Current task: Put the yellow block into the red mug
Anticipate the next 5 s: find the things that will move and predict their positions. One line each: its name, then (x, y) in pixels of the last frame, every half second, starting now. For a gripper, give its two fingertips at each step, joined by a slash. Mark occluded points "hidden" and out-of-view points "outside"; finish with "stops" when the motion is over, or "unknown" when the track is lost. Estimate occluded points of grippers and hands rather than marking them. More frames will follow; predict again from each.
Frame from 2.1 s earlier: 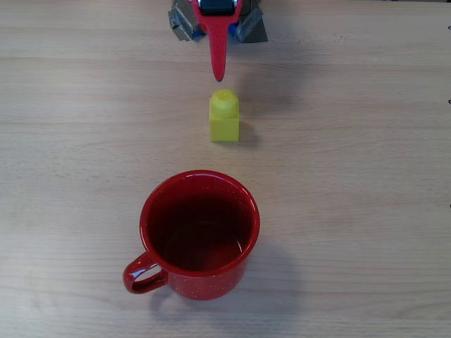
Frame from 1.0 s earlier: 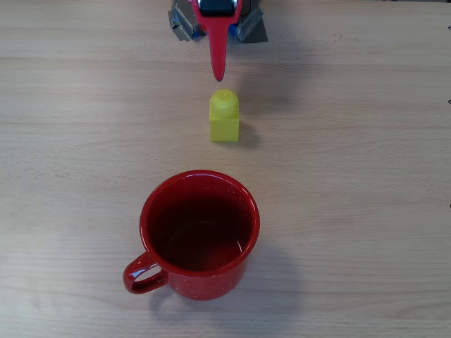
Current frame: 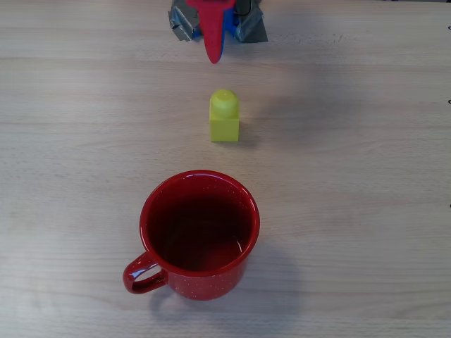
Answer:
yellow block: (224, 116) (224, 116) (224, 116) (224, 116) (224, 116) (225, 116) (225, 114) (222, 105) (213, 81) (209, 72) (207, 73)
red and blue gripper: (214, 63)/(216, 61) (207, 87)/(218, 60) (203, 113)/(220, 65) (209, 141)/(221, 89) (216, 149)/(224, 97) (217, 152)/(224, 101) (220, 148)/(225, 104) (221, 130)/(223, 102) (211, 109)/(216, 82) (204, 105)/(212, 78) (200, 113)/(211, 84)

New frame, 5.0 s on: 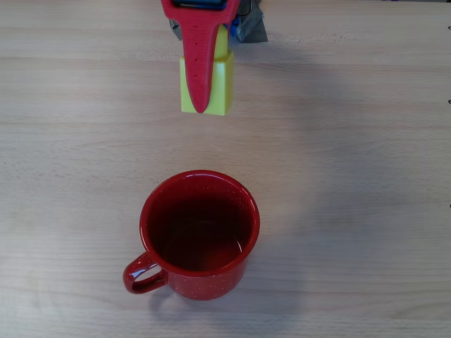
yellow block: (207, 73) (198, 125) (196, 180) (196, 196) (197, 204) (198, 253) stops
red and blue gripper: (200, 113)/(211, 84) (189, 165)/(204, 134) (186, 216)/(203, 187) (186, 232)/(203, 202) (184, 233)/(204, 201) (168, 249)/(204, 201) (175, 219)/(198, 194) (180, 163)/(187, 163) (181, 102)/(186, 105) (204, 59)/(207, 64) (218, 57)/(219, 61)

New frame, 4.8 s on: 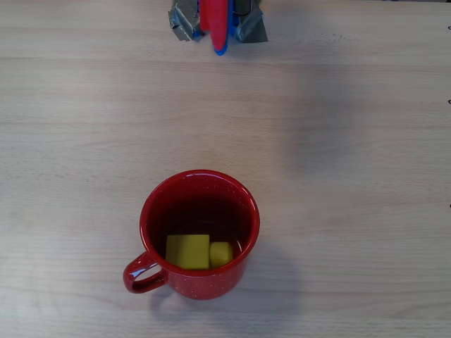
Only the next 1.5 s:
red and blue gripper: (218, 50)/(221, 55) (217, 68)/(218, 71) (216, 76)/(216, 77) (217, 79)/(218, 78)

